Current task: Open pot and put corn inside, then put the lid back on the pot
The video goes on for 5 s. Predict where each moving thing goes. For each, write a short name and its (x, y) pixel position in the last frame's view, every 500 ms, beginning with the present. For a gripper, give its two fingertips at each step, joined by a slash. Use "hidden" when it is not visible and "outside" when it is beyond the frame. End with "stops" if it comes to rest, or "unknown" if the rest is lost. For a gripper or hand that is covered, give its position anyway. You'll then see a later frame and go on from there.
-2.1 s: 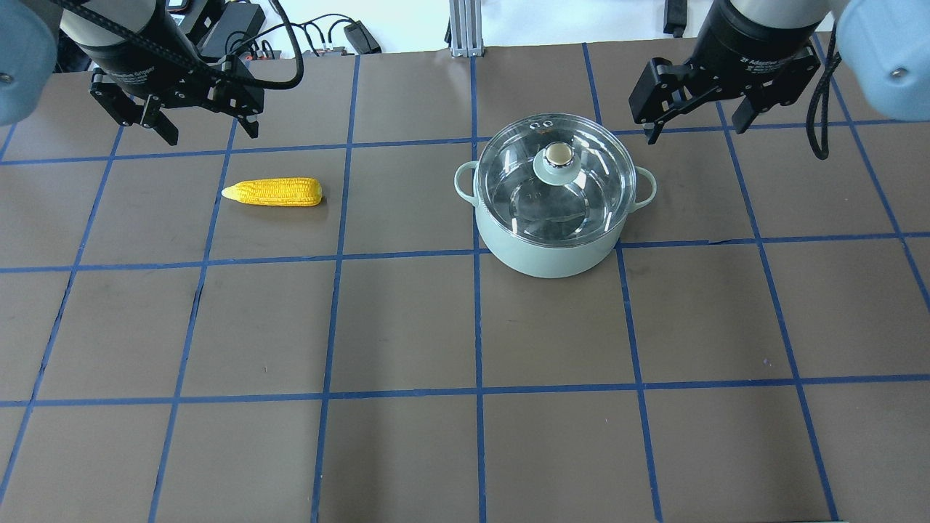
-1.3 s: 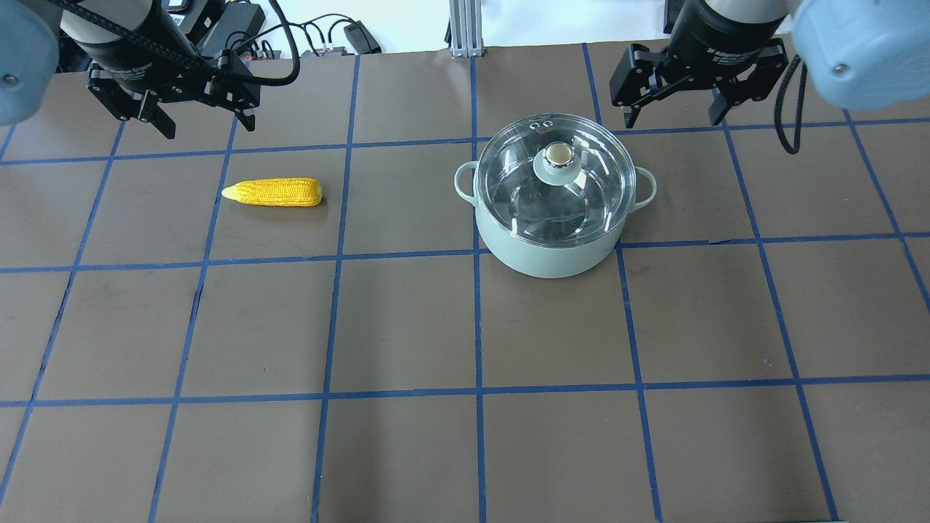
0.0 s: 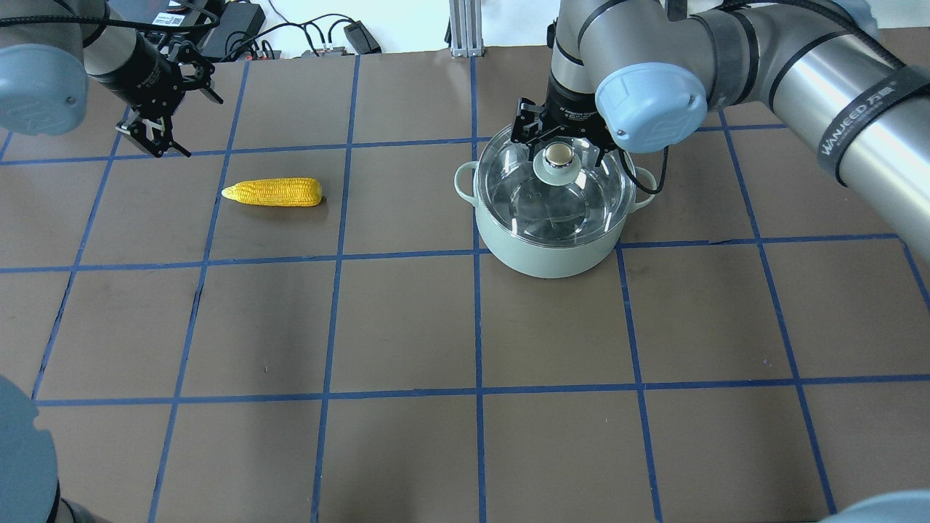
yellow corn cob: (273, 192) (273, 192) (273, 192) (273, 192) (273, 192) (273, 192) (272, 190) (272, 180) (295, 142) (379, 113) (469, 119)
glass pot lid: (555, 179) (555, 179) (555, 179) (555, 178) (555, 178) (560, 168) (614, 148) (728, 139) (794, 143) (811, 147) (811, 148)
robot's left gripper: (188, 153)/(218, 105) (218, 164)/(233, 118) (240, 182)/(247, 139) (252, 186)/(254, 145) (266, 192)/(269, 152) (274, 211)/(278, 172) (280, 210)/(283, 186) (278, 196)/(280, 177) (301, 154)/(302, 135) (390, 124)/(391, 104) (478, 130)/(479, 108)
robot's right gripper: (533, 158)/(594, 164) (531, 162)/(589, 168) (529, 158)/(587, 164) (534, 161)/(584, 165) (543, 165)/(574, 167) (543, 153)/(574, 155) (589, 124)/(623, 125) (714, 119)/(751, 116) (785, 125)/(823, 120) (799, 129)/(836, 123) (798, 131)/(835, 124)

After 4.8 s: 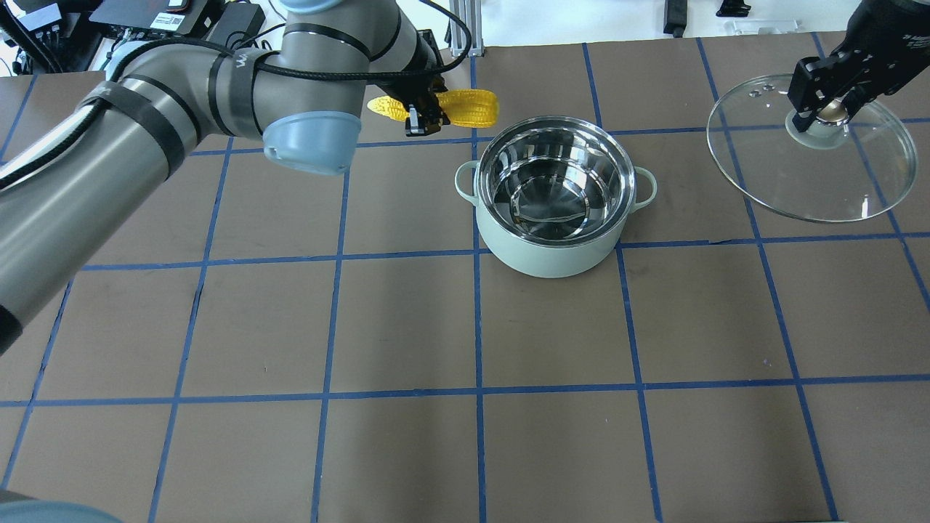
yellow corn cob: (434, 109) (508, 131) (524, 145) (541, 159) (554, 169) (555, 180) stops
glass pot lid: (811, 148) (811, 148) (811, 149) (812, 149) (812, 150) (812, 150) (811, 150) (797, 149) (721, 144) (636, 144) (587, 151)
robot's left gripper: (443, 121)/(445, 100) (514, 142)/(514, 121) (544, 164)/(544, 143) (552, 179)/(552, 159) (556, 183)/(554, 162) (559, 188)/(555, 147) (556, 178)/(556, 119) (506, 153)/(533, 94) (369, 122)/(409, 71) (233, 117)/(286, 75) (150, 126)/(223, 100)
robot's right gripper: (799, 130)/(835, 124) (798, 131)/(834, 125) (798, 132)/(835, 126) (799, 132)/(835, 126) (799, 132)/(836, 126) (799, 132)/(836, 126) (799, 132)/(835, 126) (788, 131)/(825, 127) (720, 125)/(757, 122) (614, 122)/(649, 123) (570, 133)/(603, 137)

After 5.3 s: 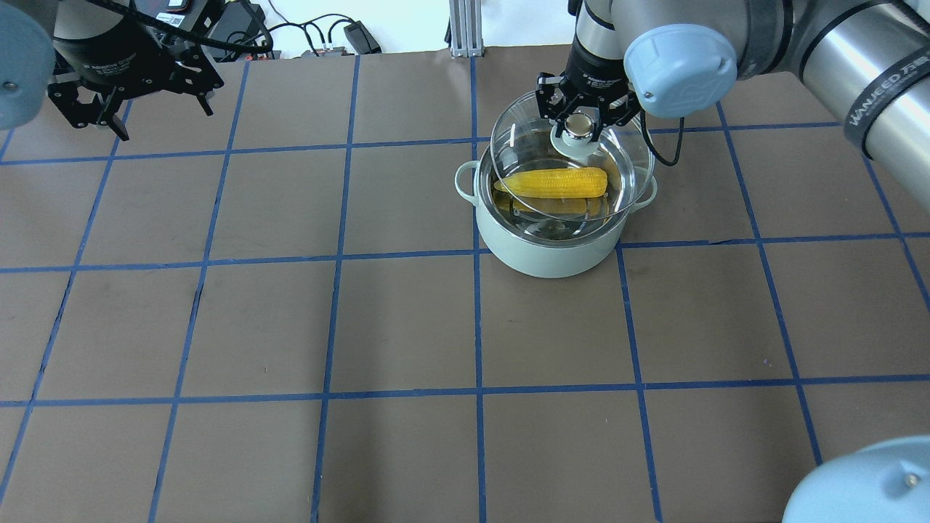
glass pot lid: (571, 154) (567, 160) (564, 163) (562, 167) (559, 170) (555, 173) stops
robot's left gripper: (130, 134)/(207, 111) (135, 143)/(211, 121) (165, 158)/(238, 138) (207, 159)/(276, 140) (230, 164)/(298, 146) stops
robot's right gripper: (560, 135)/(592, 139) (556, 141)/(587, 146) (552, 145)/(583, 151) (550, 148)/(580, 154) (546, 149)/(576, 156) (541, 154)/(571, 160) (542, 155)/(573, 161) (539, 154)/(577, 162) (535, 141)/(588, 151) (600, 103)/(668, 110) (618, 126)/(699, 129)

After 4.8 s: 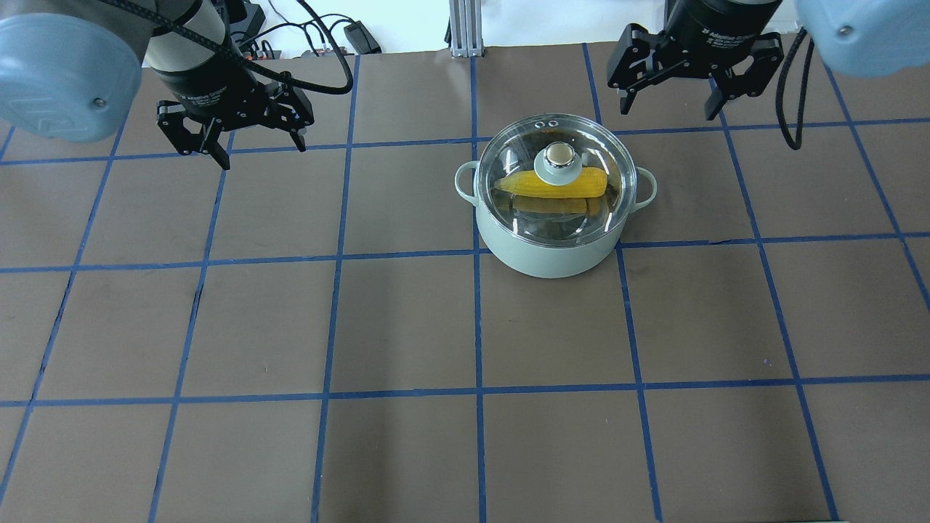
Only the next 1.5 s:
robot's right gripper: (625, 111)/(703, 117) (613, 134)/(695, 136) stops

